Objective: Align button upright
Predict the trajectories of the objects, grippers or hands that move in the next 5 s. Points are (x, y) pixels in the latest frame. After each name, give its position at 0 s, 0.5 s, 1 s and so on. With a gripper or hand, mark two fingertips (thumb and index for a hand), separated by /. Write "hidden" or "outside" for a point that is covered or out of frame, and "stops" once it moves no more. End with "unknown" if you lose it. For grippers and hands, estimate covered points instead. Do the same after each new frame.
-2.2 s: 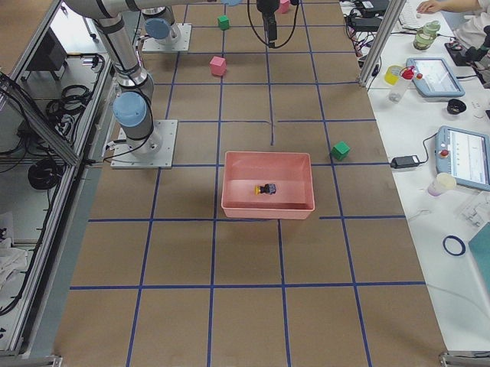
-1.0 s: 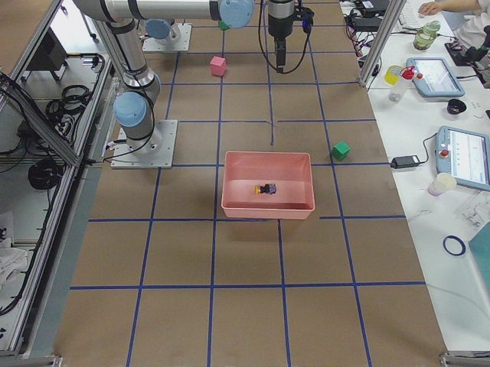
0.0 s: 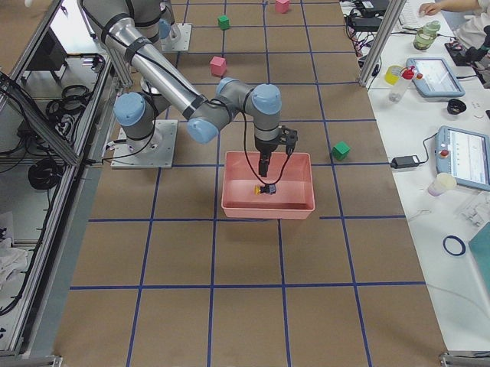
robot's right gripper: (268, 157)/(264, 176) (263, 169)/(258, 187) (262, 171)/(257, 190) (263, 172)/(259, 191) (270, 174)/(273, 194) (269, 174)/(272, 194) (270, 172)/(274, 192) (269, 173)/(274, 192) (267, 174)/(270, 194) (265, 176)/(268, 192) (266, 180)/(267, 188)

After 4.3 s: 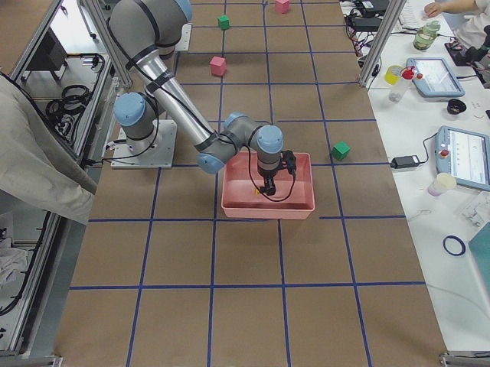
yellow-capped push button: (266, 190) (267, 188) (268, 187) (274, 168) (283, 135) (283, 102) (276, 69) (272, 71) (268, 74) (266, 76) (266, 77)
robot's right gripper: (265, 175)/(268, 193) (265, 177)/(268, 190) (267, 180)/(268, 188) (276, 173)/(277, 181) (289, 133)/(290, 141) (287, 89)/(288, 95) (278, 65)/(278, 71) (270, 65)/(270, 71) (270, 70)/(270, 75) (267, 73)/(267, 78) (267, 74)/(267, 79)

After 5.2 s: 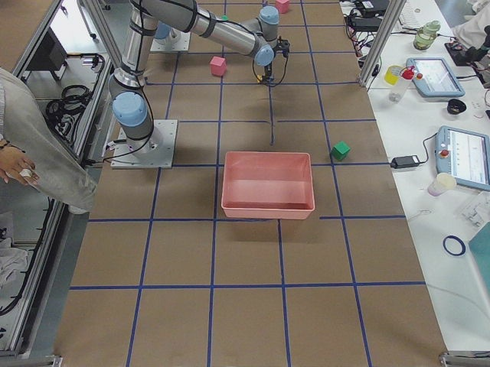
hand on the left: (34, 167)/(39, 178) (33, 167)/(37, 179) (32, 169)/(35, 180) (30, 182)/(33, 194) (29, 196)/(31, 207) outside outside outside outside outside outside
robot's left gripper: outside outside outside/(256, 2) (262, 14)/(260, 23) (259, 34)/(259, 42) (256, 49)/(259, 57) (260, 60)/(262, 69) (259, 68)/(260, 78) (261, 74)/(262, 84) (263, 78)/(264, 85) (262, 78)/(263, 83)
robot's right gripper: (267, 73)/(267, 79) (270, 61)/(270, 75) (268, 52)/(268, 67) (259, 39)/(259, 54) (259, 39)/(260, 53) (259, 41)/(259, 55) stops

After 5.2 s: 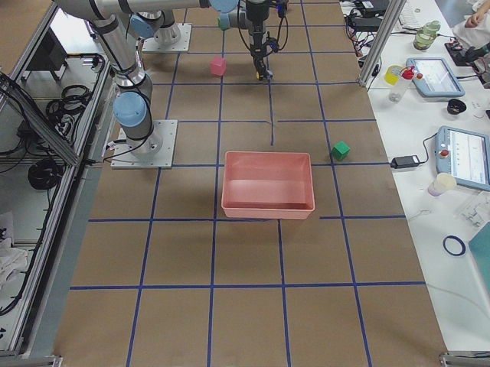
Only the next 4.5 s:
yellow-capped push button: (264, 75) (261, 76) (259, 76) (256, 77) stops
hand on the right: (469, 27)/(465, 25) (469, 27)/(464, 25) (469, 27)/(464, 25) (469, 27)/(464, 25) (469, 27)/(464, 25) (469, 27)/(464, 26) (469, 27)/(464, 26) (466, 28)/(461, 27) (462, 29)/(456, 28) (457, 31)/(452, 29)
robot's left gripper: (261, 76)/(263, 80) (261, 75)/(268, 76) (257, 74)/(265, 74) (254, 78)/(262, 78) (253, 80)/(261, 81) (251, 77)/(266, 79) (260, 63)/(278, 64) (271, 30)/(283, 34) outside/(274, 2) outside

